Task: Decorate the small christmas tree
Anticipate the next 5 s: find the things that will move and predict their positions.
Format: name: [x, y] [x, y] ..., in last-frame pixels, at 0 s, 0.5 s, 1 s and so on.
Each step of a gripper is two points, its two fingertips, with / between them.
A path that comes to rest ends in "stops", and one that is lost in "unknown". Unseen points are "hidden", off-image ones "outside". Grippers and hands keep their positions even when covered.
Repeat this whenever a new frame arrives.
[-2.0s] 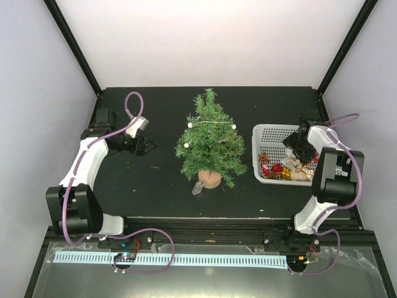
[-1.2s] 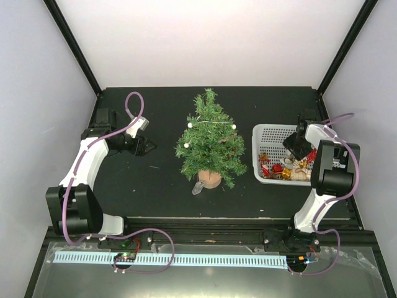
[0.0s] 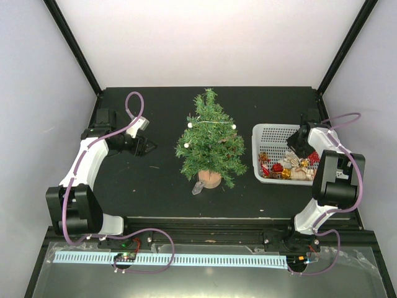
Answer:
silver star tree topper: [290, 158] [288, 159] [289, 159] [289, 158] [291, 153] [292, 142] [291, 123] [287, 122] [269, 126] [235, 133] [209, 150]
robot's left gripper: [148, 142]/[156, 147] [148, 142]/[157, 147] [148, 143]/[157, 148] [148, 143]/[157, 148] [149, 144]/[157, 149] [147, 144]/[156, 150] [143, 135]/[153, 144] [146, 133]/[156, 147] [160, 135]/[166, 152] [171, 139]/[174, 156] [168, 144]/[170, 162]
robot's right gripper: [293, 148]/[298, 153] [289, 153]/[296, 159] [290, 154]/[294, 157] [294, 153]/[296, 155] [296, 149]/[298, 152] [295, 146]/[297, 148] [284, 130]/[288, 132] [281, 135]/[286, 136] [265, 139]/[270, 138] [234, 147]/[238, 145] [206, 165]/[210, 162]

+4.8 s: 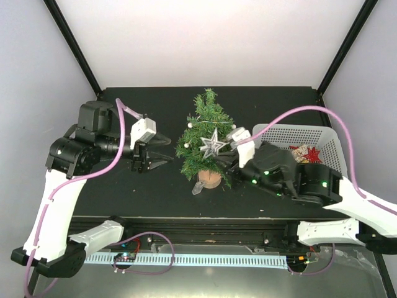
silver star tree topper: [213, 145] [200, 158] [190, 170] [184, 179] [181, 183] [176, 185] [173, 185] [171, 185] [170, 185] [170, 184] [168, 172]
robot's left gripper: [170, 142]/[172, 160] [166, 149]/[169, 166] [165, 150]/[170, 165] [167, 150]/[171, 164] [170, 158]/[172, 168] [172, 163]/[173, 170] [173, 163]/[175, 169] [174, 167]/[175, 169] [175, 168]/[175, 169] [175, 169]/[175, 169] [168, 159]/[168, 159]
robot's right gripper: [214, 159]/[218, 156] [203, 172]/[207, 168] [194, 181]/[198, 178] [192, 190]/[196, 186] [189, 194]/[192, 190] [187, 193]/[190, 190] [184, 194]/[188, 190] [182, 193]/[185, 189] [182, 192]/[186, 188] [183, 189]/[187, 183] [194, 185]/[203, 177]

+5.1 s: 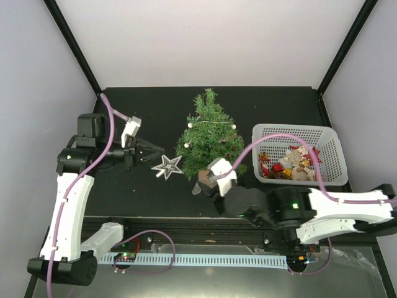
silver star tree topper: [167, 167] [162, 150] [159, 153] [158, 156] [158, 157] [158, 159] [158, 161] [157, 162] [172, 141] [210, 89] [208, 82]
robot's left gripper: [163, 151]/[163, 152] [154, 133]/[154, 133] [147, 133]/[147, 133] [145, 135]/[145, 135] [145, 136]/[145, 136] [145, 139]/[145, 139] [146, 140]/[145, 140] [146, 142]/[146, 142] [148, 135]/[146, 147] [147, 125]/[149, 139] [141, 143]/[152, 162]
robot's right gripper: [199, 183]/[211, 172] [181, 183]/[193, 168] [168, 178]/[180, 164] [167, 165]/[179, 152] [165, 174]/[172, 160] [166, 172]/[173, 159] [167, 165]/[169, 158] [164, 164]/[164, 164] [169, 161]/[169, 161] [215, 91]/[215, 91] [210, 87]/[210, 87]

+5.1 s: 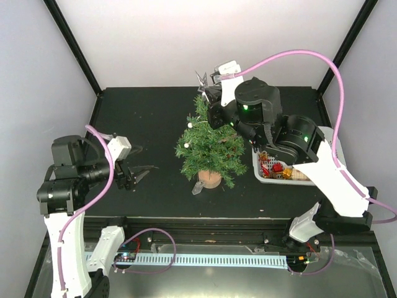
silver star tree topper: [204, 84] [210, 74] [210, 75] [209, 76] [210, 77] [212, 79] [212, 78] stops
robot's left gripper: [141, 148]/[153, 166] [144, 153]/[155, 169] [145, 152]/[155, 168] [145, 152]/[155, 168] [145, 153]/[155, 168] [145, 153]/[155, 168] [145, 153]/[156, 168] [145, 153]/[156, 169] [145, 154]/[156, 169] [146, 149]/[157, 161] [148, 135]/[160, 146]
robot's right gripper: [208, 90]/[208, 90] [216, 80]/[216, 80] [217, 79]/[217, 79] [215, 82]/[215, 82] [212, 85]/[212, 85] [216, 87]/[216, 87] [213, 92]/[219, 90] [212, 96]/[225, 92] [232, 120]/[248, 115] [270, 125]/[283, 128] [277, 151]/[287, 158]

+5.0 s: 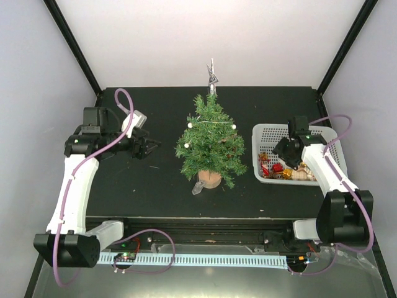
gold gift box ornament: [287, 173] [287, 173] [285, 172] [281, 166] [277, 153] [273, 140] [263, 132] [247, 133] [236, 137] [232, 139] [229, 141]
robot's right gripper: [277, 151]/[287, 159] [276, 160]/[290, 172] [278, 162]/[289, 172] [281, 164]/[282, 165] [285, 150]/[285, 150] [285, 141]/[285, 141] [270, 127]/[270, 127] [244, 132]/[244, 132] [239, 129]/[239, 129] [231, 134]/[231, 134] [230, 137]/[230, 137]

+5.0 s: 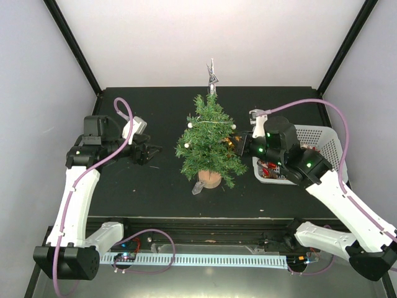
robot's right gripper: [230, 137]/[230, 137] [230, 140]/[230, 140] [227, 143]/[227, 143] [224, 144]/[224, 144] [224, 140]/[231, 140] [229, 139]/[235, 139] [231, 140]/[232, 140] [232, 140]/[235, 140] [252, 136]/[262, 138] [264, 156]/[281, 165] [267, 156]/[280, 166]

